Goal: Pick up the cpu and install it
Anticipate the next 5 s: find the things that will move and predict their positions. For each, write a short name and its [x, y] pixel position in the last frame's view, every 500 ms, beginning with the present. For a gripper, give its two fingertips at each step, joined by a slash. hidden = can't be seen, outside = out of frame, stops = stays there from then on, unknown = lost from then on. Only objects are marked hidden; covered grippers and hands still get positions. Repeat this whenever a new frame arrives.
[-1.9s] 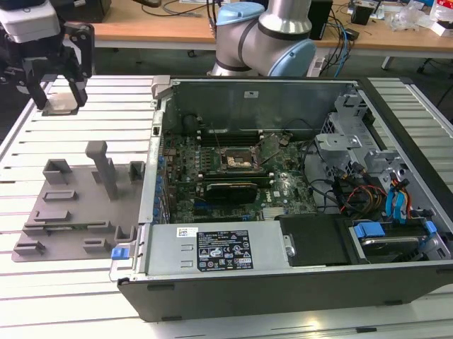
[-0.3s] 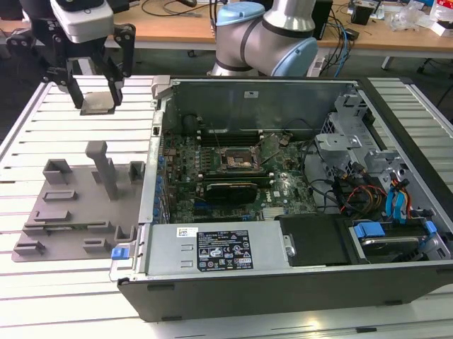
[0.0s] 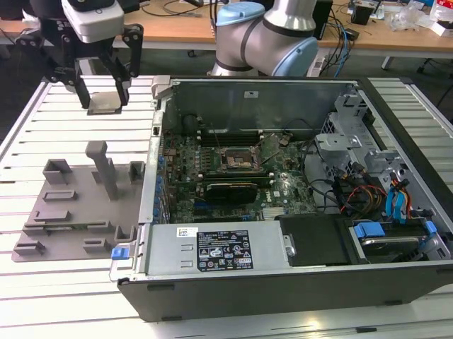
silver CPU chip: [105, 103] [114, 103] [123, 103] [132, 102] [141, 102] [148, 102] [155, 102] [164, 102] [173, 101] [182, 101] [190, 100]
gripper: [122, 108]/[89, 111] [132, 108]/[99, 111] [142, 108]/[110, 111] [150, 108]/[118, 111] [158, 108]/[126, 111] [163, 108]/[131, 111] [170, 108]/[139, 110] [179, 108]/[148, 110] [188, 107]/[157, 109] [195, 107]/[164, 109] [207, 107]/[176, 109]

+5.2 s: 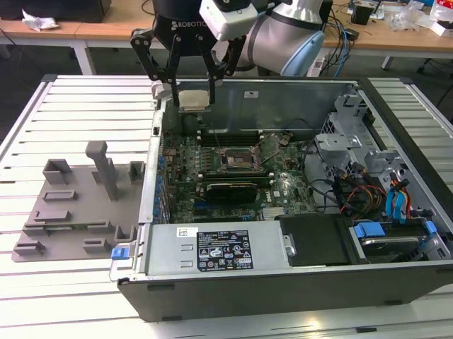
silver CPU chip: [194, 100] [199, 100] [205, 100] [210, 99] [215, 99] [219, 100] [223, 101] [226, 102] [227, 105] [228, 108] [229, 111]
gripper: [209, 106]/[178, 109] [212, 105]/[182, 108] [218, 104]/[189, 106] [226, 104]/[197, 106] [230, 104]/[201, 106] [233, 105]/[205, 107] [236, 107]/[208, 109] [238, 109]/[211, 111] [240, 112]/[213, 114] [241, 114]/[214, 116] [242, 117]/[215, 119]

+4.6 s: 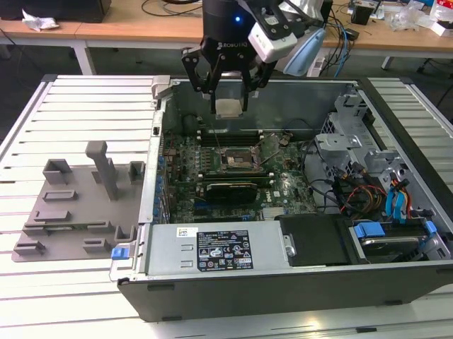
silver CPU chip: [229, 109] [229, 112] [230, 115] [230, 119] [232, 119] [235, 119] [236, 119] [237, 120] [238, 121] stops
gripper: [241, 114]/[214, 116] [242, 118]/[216, 120] [242, 123]/[216, 125] [242, 125]/[216, 127] [243, 125]/[218, 126] [246, 124]/[221, 126] [248, 124]/[223, 126] [249, 125]/[225, 127] [249, 126]/[225, 128] [249, 127]/[226, 129] [249, 130]/[225, 131]

